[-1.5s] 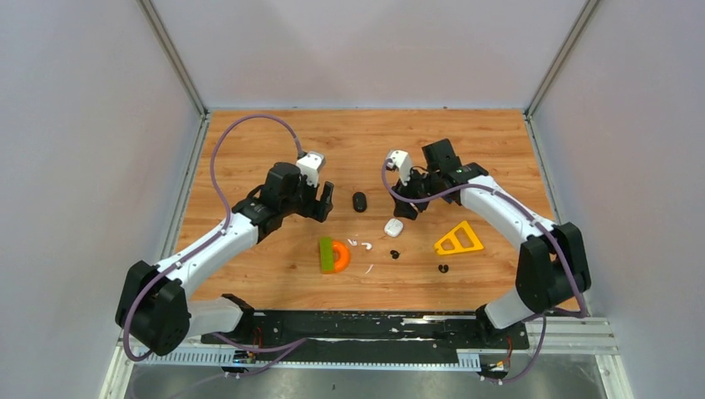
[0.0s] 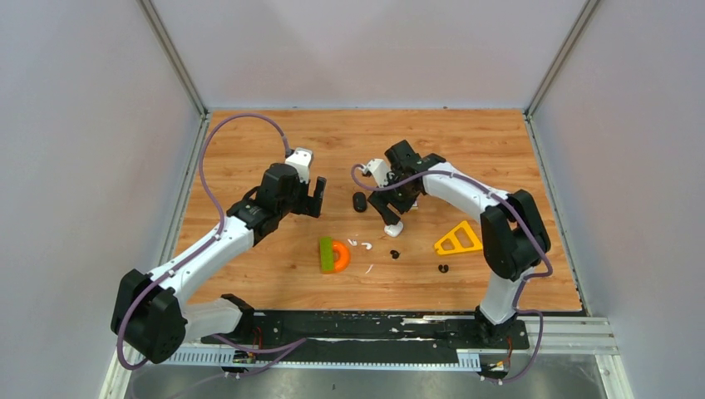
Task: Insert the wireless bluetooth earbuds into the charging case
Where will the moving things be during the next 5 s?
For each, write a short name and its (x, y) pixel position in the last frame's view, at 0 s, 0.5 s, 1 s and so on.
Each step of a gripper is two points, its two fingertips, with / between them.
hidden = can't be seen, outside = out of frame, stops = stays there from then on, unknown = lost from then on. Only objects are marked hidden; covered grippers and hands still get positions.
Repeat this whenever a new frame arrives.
white charging case: (393, 227) (393, 227) (393, 227) (391, 231) (385, 243) (383, 246) (382, 249) (384, 251) (385, 251) (383, 247) (387, 243)
robot's left gripper: (292, 192)/(320, 199) (292, 192)/(320, 199) (293, 192)/(321, 200) (329, 194)/(348, 206) (364, 223)/(368, 244) (379, 234)/(380, 255) (384, 245)/(383, 258) (382, 246)/(382, 257) (381, 254)/(381, 254) (376, 250)/(376, 250) (383, 242)/(383, 242)
robot's right gripper: (387, 223)/(400, 206) (389, 233)/(401, 216) (391, 235)/(399, 222) (386, 232)/(391, 220) (389, 254)/(385, 246) (389, 254)/(383, 246) (389, 256)/(384, 250) (388, 256)/(383, 250) (389, 237)/(383, 230) (413, 217)/(418, 203) (405, 240)/(405, 221)

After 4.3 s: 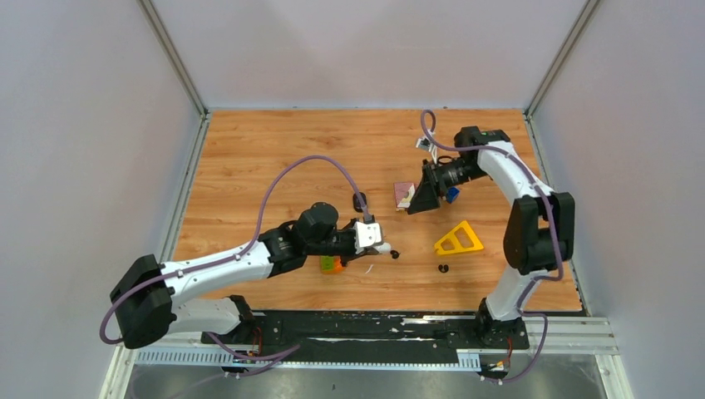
white charging case: (382, 248) (386, 244) (389, 242) (389, 242) (388, 242) (391, 231) (392, 227) (392, 228) stops
robot's left gripper: (378, 250)/(378, 250) (380, 238)/(380, 238) (385, 243)/(385, 243) (385, 244)/(385, 244) (385, 245)/(385, 245) (382, 229)/(386, 249) (392, 233)/(392, 247) stops
robot's right gripper: (407, 212)/(409, 204) (409, 236)/(410, 214) (398, 247)/(397, 230) (394, 250)/(392, 236) (391, 249)/(390, 242) (393, 237)/(392, 231) (398, 232)/(397, 226) stops

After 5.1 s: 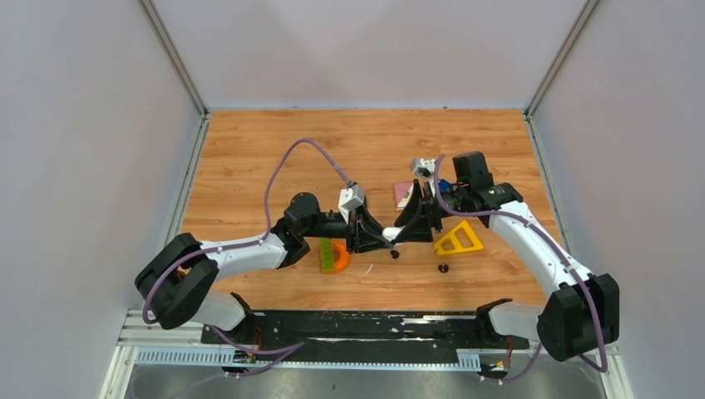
white charging case: (392, 234) (395, 246) (391, 243) (360, 214) (343, 198) (335, 189) stops
robot's left gripper: (394, 239)/(394, 245) (393, 251)/(393, 258) (389, 249)/(390, 256) (362, 217)/(364, 224) (342, 200)/(346, 206) (336, 193)/(340, 198) stops
robot's right gripper: (396, 238)/(394, 225) (394, 234)/(393, 221) (408, 209)/(408, 195) (402, 216)/(405, 208) (378, 241)/(378, 233) (364, 246)/(362, 233) (358, 251)/(354, 238) (359, 263)/(354, 251) (361, 275)/(357, 265) (360, 267)/(357, 259) (358, 271)/(352, 261)

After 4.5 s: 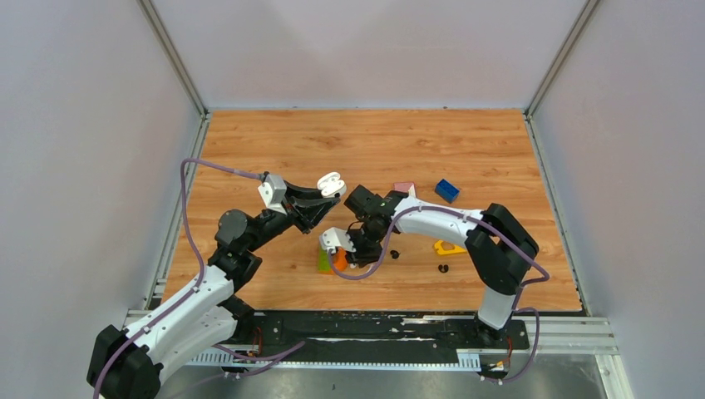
white charging case: (332, 185) (332, 185) (332, 185) (332, 185) (333, 185) (333, 185) (333, 185) (339, 187) (348, 191) (355, 197) (349, 195)
white earbud: hidden hidden hidden hidden hidden hidden hidden hidden (361, 233) (351, 203) (366, 188)
robot's left gripper: (334, 191)/(338, 196) (334, 191)/(338, 196) (335, 191)/(338, 196) (335, 191)/(338, 196) (335, 191)/(339, 196) (336, 191)/(339, 196) (336, 191)/(339, 197) (338, 192)/(341, 197) (352, 196)/(355, 201) (360, 204)/(361, 209) (355, 199)/(357, 204)
robot's right gripper: (360, 267)/(356, 259) (358, 272)/(352, 262) (357, 273)/(352, 264) (353, 271)/(350, 266) (354, 270)/(351, 264) (354, 270)/(351, 265) (354, 270)/(352, 266) (366, 273)/(365, 269) (367, 239)/(366, 235) (355, 200)/(354, 197) (351, 183)/(351, 180)

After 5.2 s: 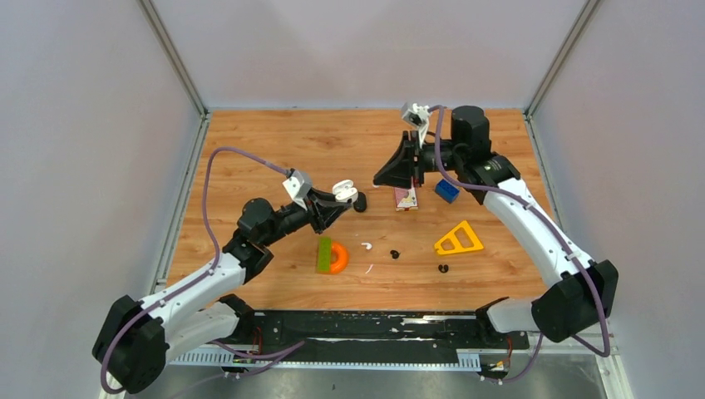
white charging case: (345, 192) (335, 188) (330, 186) (329, 185) (327, 185) (326, 184) (325, 183) (323, 183) stops
white earbud: (376, 186) (359, 213) (351, 226) stops
robot's left gripper: (346, 198)/(350, 203) (334, 195)/(339, 200) (330, 192)/(335, 196) (323, 187)/(329, 191) stops
robot's right gripper: (372, 181)/(373, 178) (382, 224)/(383, 222) (386, 222)/(388, 219) (366, 219)/(372, 213) (347, 224)/(357, 216) (347, 225)/(354, 219) (348, 232)/(352, 227) (350, 236)/(357, 227) (365, 228)/(372, 220) (369, 229)/(374, 225) (359, 227)/(365, 224)

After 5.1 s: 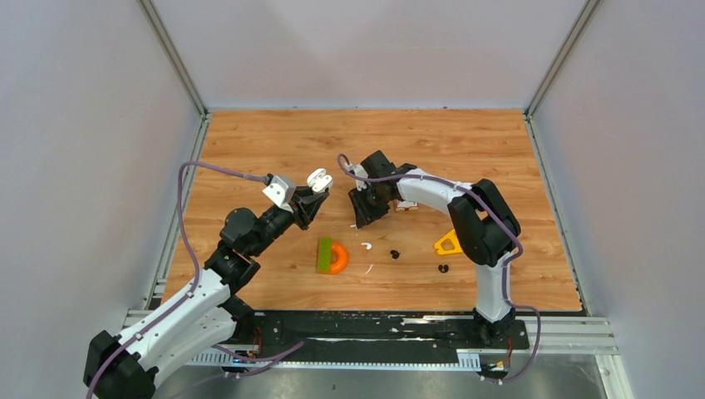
white earbud: (351, 226) (353, 227) (355, 228) (352, 228) (352, 228) (355, 227) (365, 220) (370, 217) stops
robot's right gripper: (358, 227)/(365, 223) (354, 228)/(360, 225) (353, 228)/(358, 225) (354, 229)/(358, 226) (355, 229)/(357, 227) (363, 228)/(366, 225) (386, 193)/(386, 193) (377, 221)/(381, 208) (365, 218)/(369, 210) stops

